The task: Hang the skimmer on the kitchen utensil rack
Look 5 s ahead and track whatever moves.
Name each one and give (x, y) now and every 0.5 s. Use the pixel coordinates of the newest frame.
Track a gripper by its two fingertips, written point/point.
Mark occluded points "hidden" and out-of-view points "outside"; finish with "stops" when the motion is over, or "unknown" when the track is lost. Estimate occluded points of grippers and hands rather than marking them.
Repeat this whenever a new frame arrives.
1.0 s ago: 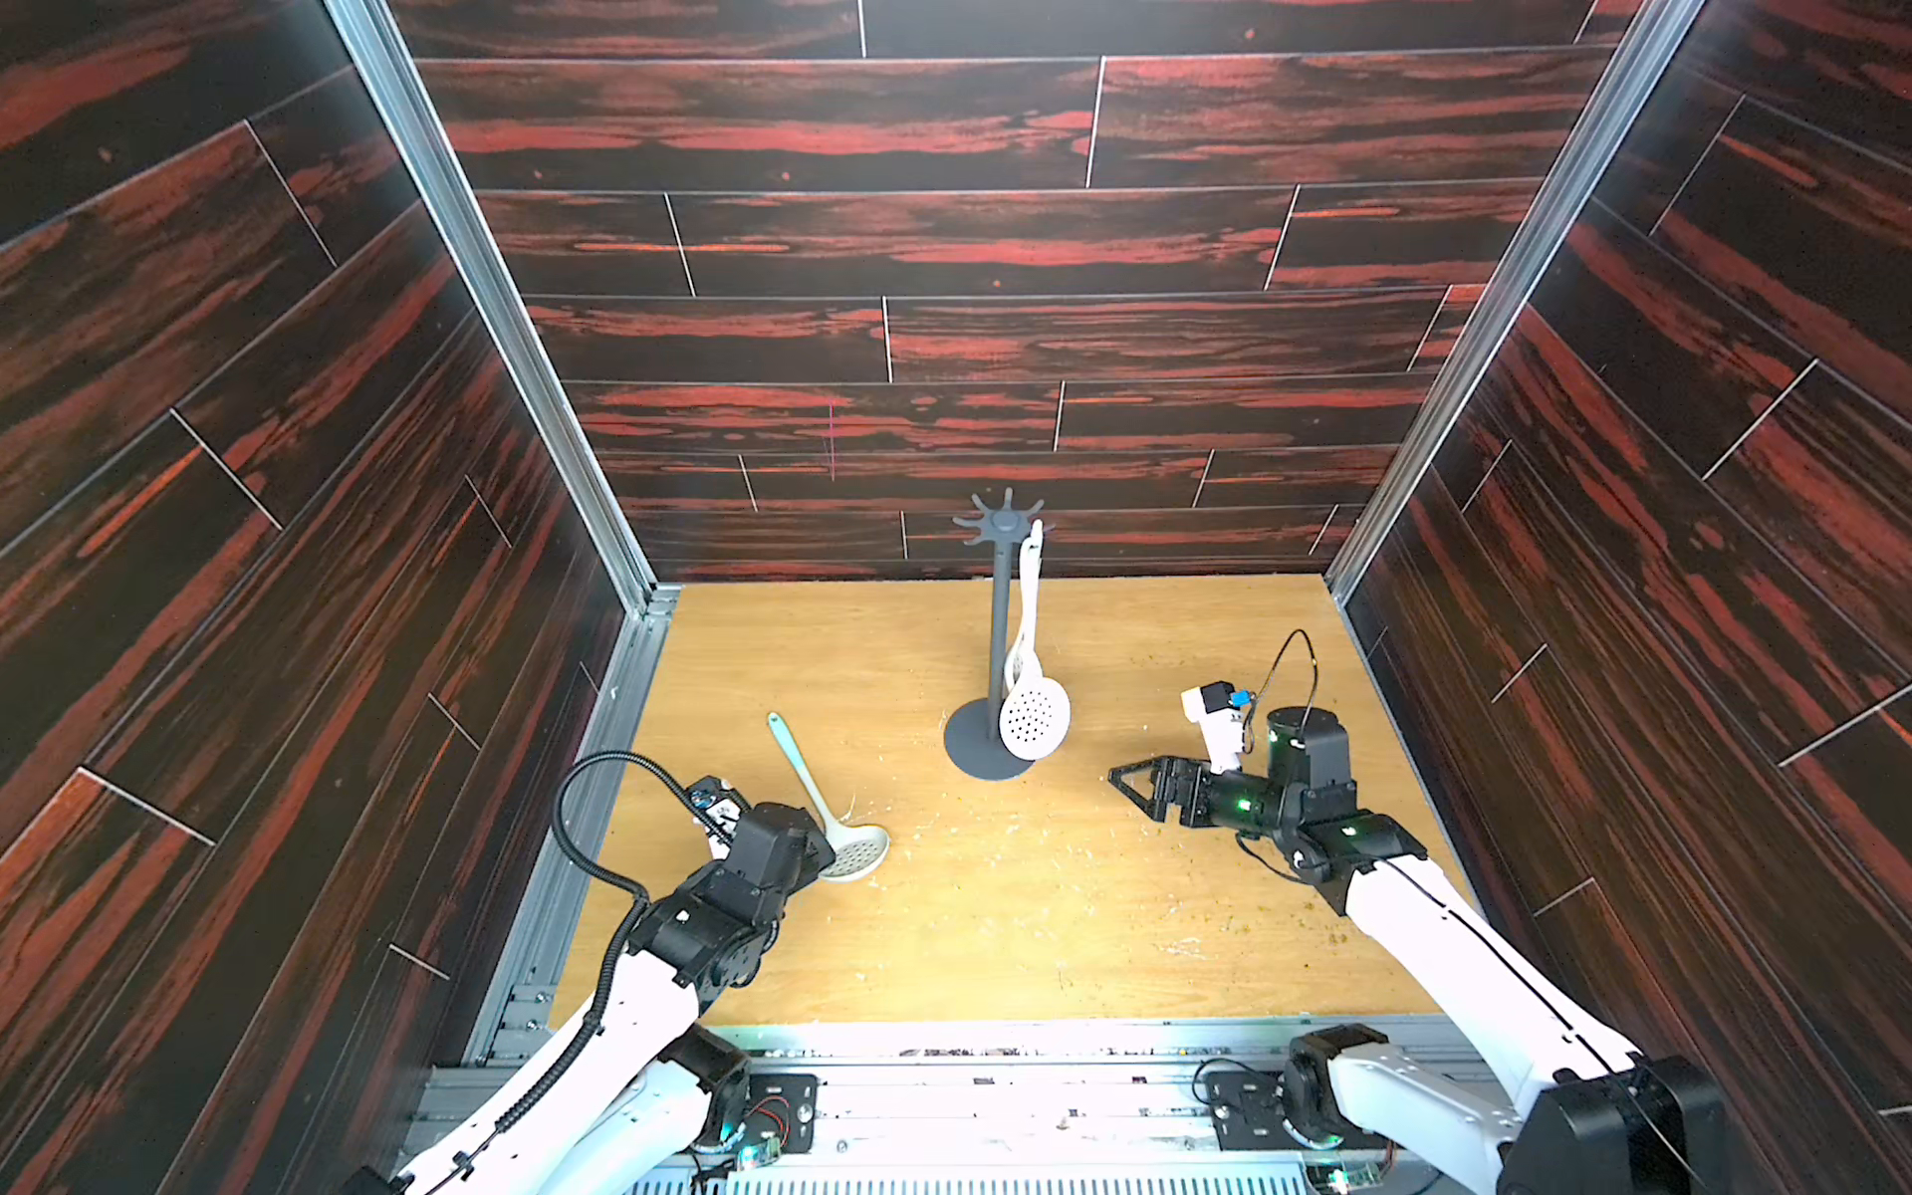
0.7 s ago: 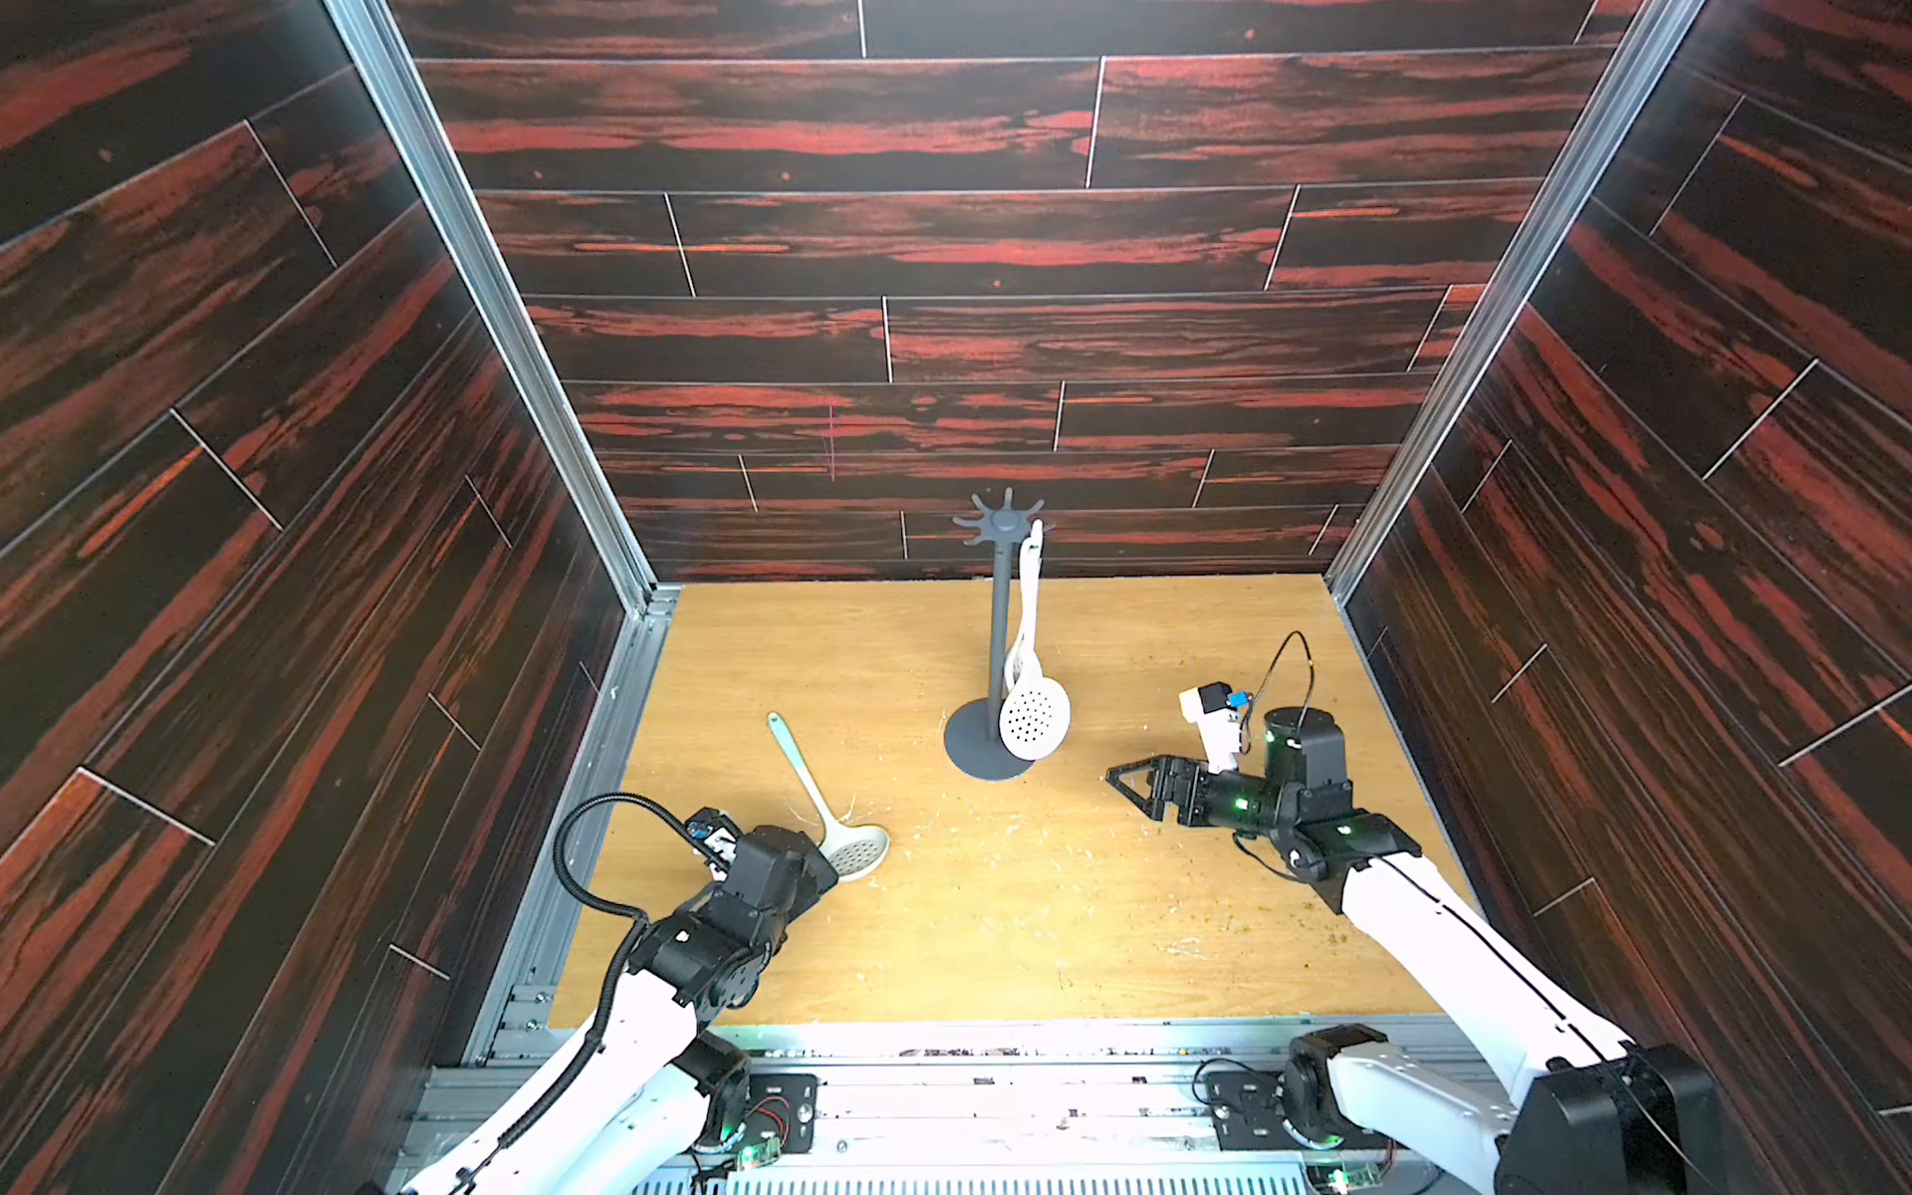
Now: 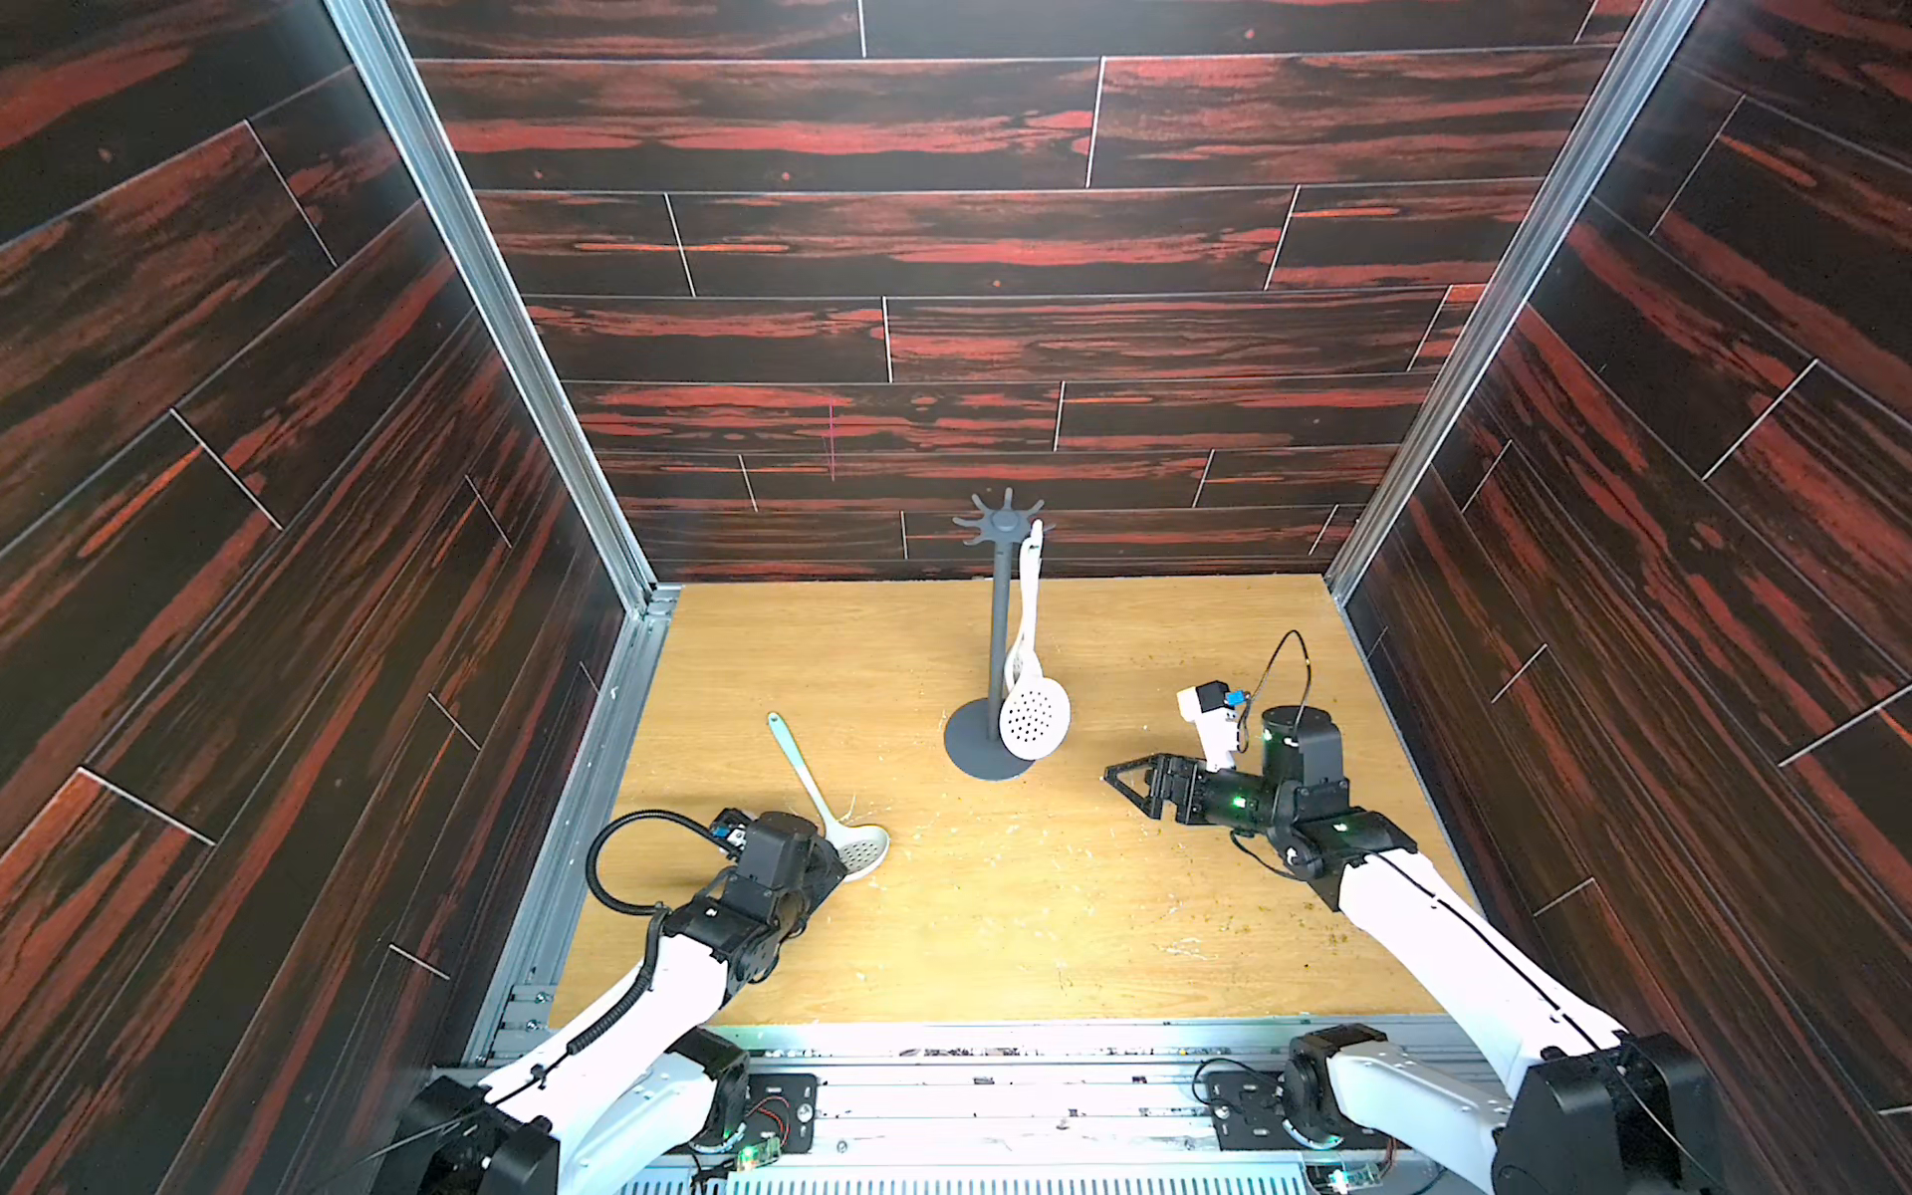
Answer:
white perforated skimmer with pale teal handle: (831, 813) (831, 813) (854, 810) (872, 774) (880, 775) (887, 776) (889, 778) (890, 777) (913, 761) (959, 745) (972, 753)
robot's left gripper: (803, 884)/(832, 851) (816, 872)/(830, 856) (821, 867)/(823, 865) (828, 829)/(830, 828) (843, 834)/(845, 833) (848, 831)/(850, 830) (848, 833)/(850, 832) (846, 837)/(850, 835) (786, 794)/(845, 782) (785, 788)/(855, 768) (790, 787)/(859, 767)
robot's right gripper: (1107, 773)/(1145, 777) (1107, 773)/(1145, 777) (1106, 774)/(1140, 779) (1035, 827)/(1051, 808) (963, 778)/(980, 764) (913, 750)/(932, 739) (881, 744)/(899, 736) (884, 739)/(885, 739) (904, 720)/(906, 718) (969, 701)/(970, 699) (984, 716)/(985, 715)

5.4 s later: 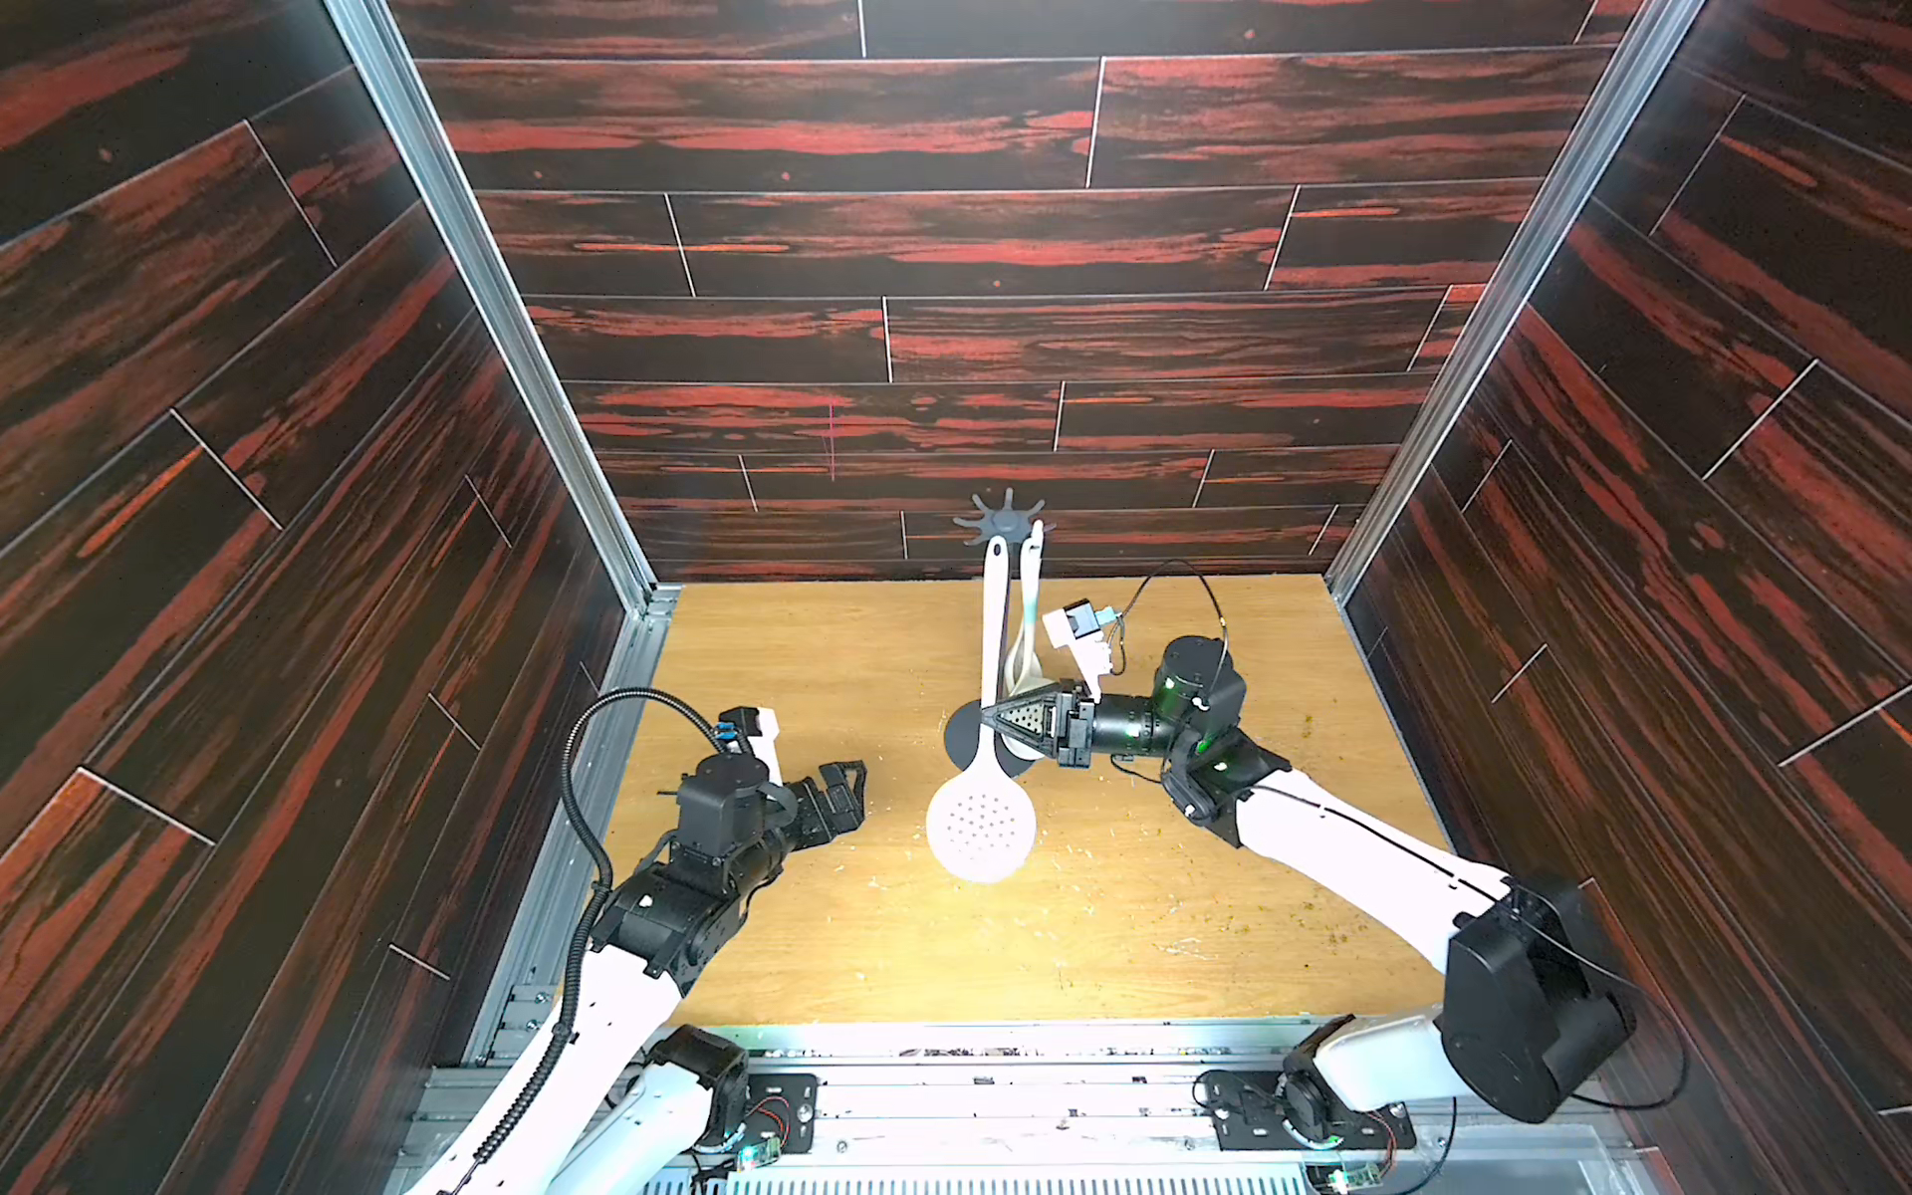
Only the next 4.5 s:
white perforated skimmer with pale teal handle: (983, 759) (985, 752) (987, 746) (991, 735) (1001, 705) stops
robot's left gripper: (793, 787)/(861, 768) (793, 788)/(861, 768) (793, 790)/(862, 770) (796, 794)/(865, 773) (772, 789)/(843, 765) (669, 789)/(737, 753) (672, 777)/(742, 752) stops
robot's right gripper: (983, 714)/(983, 713) (986, 711)/(986, 710) (985, 712)/(985, 711) (990, 711)/(990, 702) (1036, 740)/(1045, 735) (1137, 776)/(1160, 785) (1217, 753)/(1247, 779) (1263, 752)/(1322, 774) (1238, 730)/(1307, 736) (1237, 735)/(1306, 742)

